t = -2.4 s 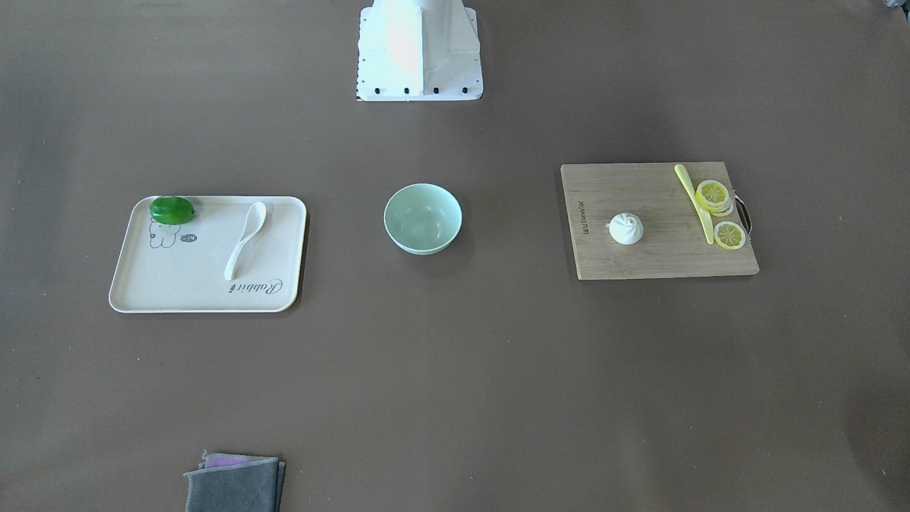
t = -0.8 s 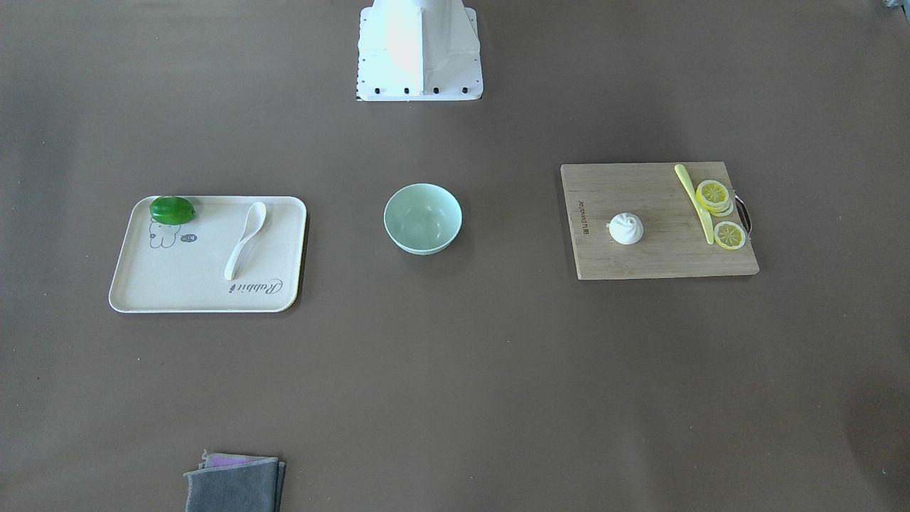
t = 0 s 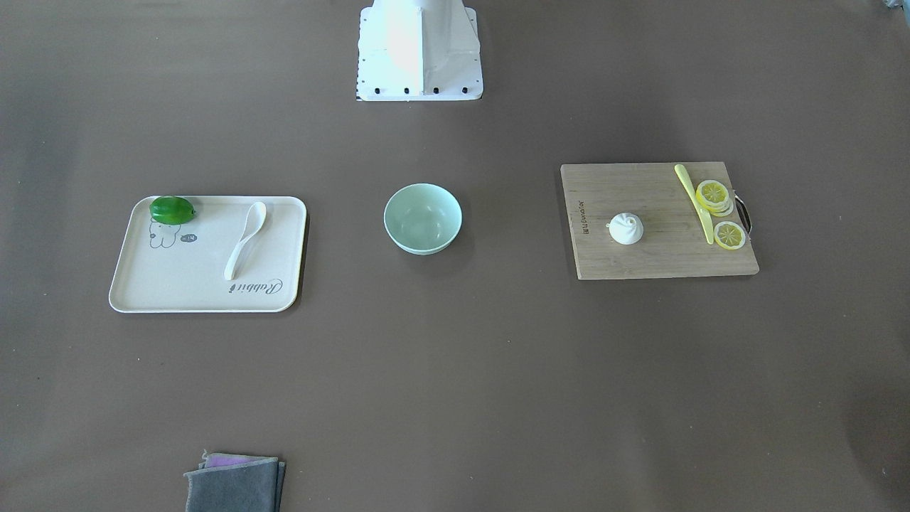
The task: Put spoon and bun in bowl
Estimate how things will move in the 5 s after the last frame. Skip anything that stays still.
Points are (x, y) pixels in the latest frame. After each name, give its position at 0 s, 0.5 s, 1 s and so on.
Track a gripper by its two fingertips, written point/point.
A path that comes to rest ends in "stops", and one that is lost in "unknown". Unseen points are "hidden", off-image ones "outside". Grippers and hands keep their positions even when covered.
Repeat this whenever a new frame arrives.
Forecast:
white spoon: (246, 239) (246, 239) (246, 239) (246, 239) (246, 239) (246, 239) (251, 238) (267, 236) (282, 235) (309, 234) (368, 236)
robot's left gripper: outside outside/(909, 175) (882, 217)/(824, 200) (818, 230)/(764, 216) (770, 249)/(717, 237) (758, 249)/(705, 238) (755, 252)/(703, 241) (753, 253)/(700, 242) (753, 253)/(700, 242) (732, 251)/(680, 244) (671, 240)/(626, 235)
robot's right gripper: outside outside (3, 193)/outside (134, 217)/(85, 234) (241, 223)/(195, 233) (261, 231)/(221, 233) (265, 242)/(231, 241) (260, 247)/(231, 245) (255, 246)/(247, 246) (313, 245)/(305, 244) (376, 250)/(368, 248)

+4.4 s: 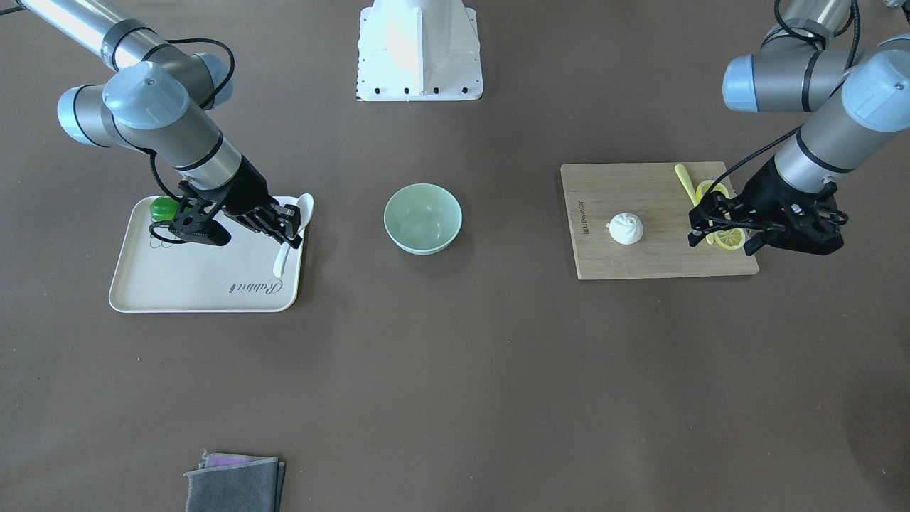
white spoon: (294, 233) (357, 236) (384, 236) (404, 236) (412, 235) stops
white bun: (626, 228) (626, 228) (620, 226) (613, 224) (531, 212) (456, 203) (448, 210) (440, 216) stops
robot's left gripper: (744, 252)/(692, 243) (683, 243)/(636, 239) (644, 232)/(610, 227) (619, 225)/(612, 224) (547, 215)/(540, 213) (443, 195)/(436, 193) (473, 198)/(433, 188) (673, 228)/(621, 211) outside/(849, 211) outside outside
robot's right gripper: (297, 245)/(290, 244) (363, 248)/(355, 246) (397, 251)/(390, 249) (408, 248)/(400, 246) (394, 242)/(369, 237) (285, 226)/(243, 221) (228, 222)/(185, 218) (108, 210)/(60, 214) outside outside outside

